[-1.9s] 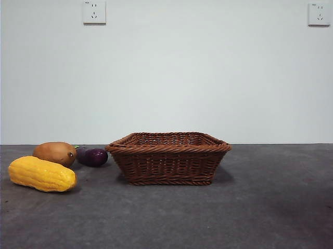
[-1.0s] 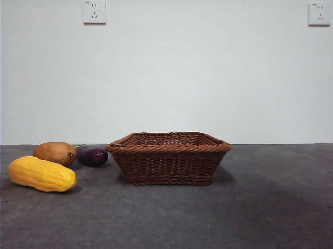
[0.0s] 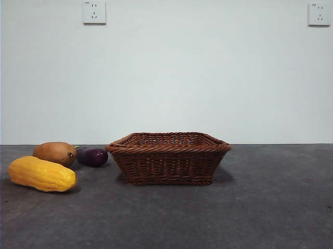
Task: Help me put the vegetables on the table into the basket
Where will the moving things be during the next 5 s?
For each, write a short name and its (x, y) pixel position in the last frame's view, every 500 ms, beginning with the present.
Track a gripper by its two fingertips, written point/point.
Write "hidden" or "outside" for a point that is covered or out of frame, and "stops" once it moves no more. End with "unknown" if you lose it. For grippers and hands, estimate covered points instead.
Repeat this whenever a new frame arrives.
brown wicker basket: (168, 158) (168, 158) (168, 158) (168, 158) (168, 158) (170, 157) (189, 130) (222, 7) (229, 6) (232, 6) (231, 13)
yellow corn cob: (42, 174) (42, 174) (42, 174) (42, 174) (42, 174) (42, 174) (42, 174) (42, 174) (42, 174) (42, 174) (42, 157)
left gripper: outside outside outside outside outside outside (24, 19)/(64, 13) (1, 129)/(55, 107) (0, 165)/(60, 148) (3, 183)/(59, 167) (22, 162)/(58, 153)
right gripper: outside outside outside (223, 49)/(262, 73) (194, 124)/(224, 134) (204, 146)/(212, 148) (203, 127)/(209, 128) outside outside outside outside

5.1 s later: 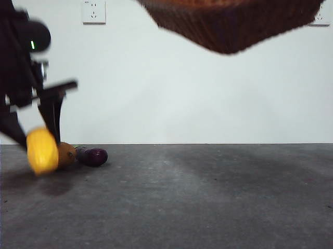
brown wicker basket: (230, 17) (220, 76) (162, 123) (159, 123) (175, 111) (218, 76) (241, 47) (241, 46) (242, 48) (244, 50) (245, 76)
yellow corn cob: (42, 150) (25, 27) (113, 15) (164, 97) (179, 101) (214, 65) (241, 32) (245, 31) (249, 33) (251, 35) (249, 61)
brown potato: (54, 156) (54, 156) (54, 156) (54, 156) (54, 156) (54, 156) (54, 156) (54, 156) (54, 156) (53, 156) (46, 107)
left gripper: (29, 151)/(59, 146) (10, 23)/(50, 16) (102, 19)/(126, 4) (149, 104)/(181, 82) (123, 99)/(169, 60) (41, 67)/(83, 40) (20, 119)/(68, 102) (20, 148)/(70, 133) (25, 163)/(73, 148) (30, 167)/(71, 151) (30, 114)/(64, 103)
right gripper: outside (230, 58)/(235, 58) (187, 98)/(193, 99) (187, 95)/(193, 96) (199, 83)/(205, 84) (234, 51)/(239, 52) (253, 24)/(258, 25) (253, 22)/(259, 23) (254, 22)/(259, 23) (256, 23)/(261, 24) (254, 49)/(260, 51)

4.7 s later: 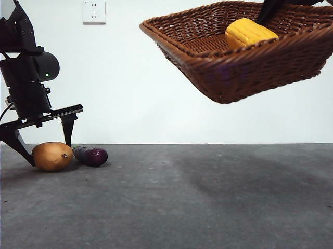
brown wicker basket: (245, 51) (245, 98) (197, 111) (174, 119) (179, 118) (216, 71) (242, 27) (245, 19) (246, 21) (246, 22) (246, 39)
yellow corn cob: (252, 36) (245, 84) (200, 98) (179, 106) (181, 106) (211, 60) hidden hidden hidden hidden (252, 26)
brown potato: (52, 157) (41, 63) (94, 41) (126, 72) (134, 104) (172, 59) hidden (209, 8) (211, 9) (213, 10) (219, 27)
purple eggplant: (91, 156) (91, 156) (91, 156) (91, 156) (91, 156) (91, 156) (91, 156) (91, 156) (91, 156) (94, 155) (90, 138)
left gripper: (34, 167)/(69, 151) (26, 67)/(59, 60) (75, 47)/(121, 32) (111, 80)/(158, 64) (121, 96)/(160, 68) (83, 78)/(121, 53) (67, 108)/(105, 95) (70, 144)/(109, 133) (73, 157)/(104, 147) (82, 157)/(102, 149) (83, 136)/(99, 133)
right gripper: (257, 24)/(262, 25) (252, 72)/(258, 73) (217, 83)/(223, 85) (199, 91)/(206, 93) (202, 92)/(209, 93) (234, 47)/(240, 49) outside outside outside outside (261, 15)/(267, 16)

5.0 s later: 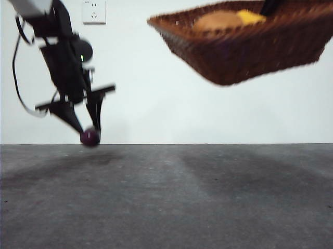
brown wicker basket: (246, 40) (244, 112) (199, 125) (192, 127) (202, 138) (210, 146) (216, 115) (243, 79) (277, 122) (278, 158) (278, 162)
yellow corn cob: (252, 26) (241, 99) (199, 112) (193, 114) (200, 123) (203, 130) (203, 103) (236, 71) (282, 114) (280, 150) (279, 155)
brown potato: (220, 29) (200, 101) (152, 114) (145, 119) (151, 130) (156, 138) (165, 107) (206, 71) (256, 118) (257, 150) (259, 151)
purple eggplant: (90, 137) (98, 55) (152, 39) (185, 66) (198, 81) (205, 99) (207, 119) hidden (297, 105) (296, 144) (296, 153)
left gripper: (83, 135)/(99, 132) (86, 53)/(105, 49) (139, 41)/(160, 27) (172, 71)/(187, 50) (184, 88)/(198, 66) (189, 90)/(208, 63) (187, 78)/(215, 43) outside outside outside outside
right gripper: (261, 15)/(267, 16) (257, 88)/(264, 89) (223, 101)/(229, 102) (217, 102)/(223, 103) (219, 106)/(225, 107) (220, 109)/(226, 110) (227, 82)/(233, 83) (262, 54)/(268, 55) (302, 101)/(307, 102) (302, 142)/(308, 143) (305, 126)/(319, 130)

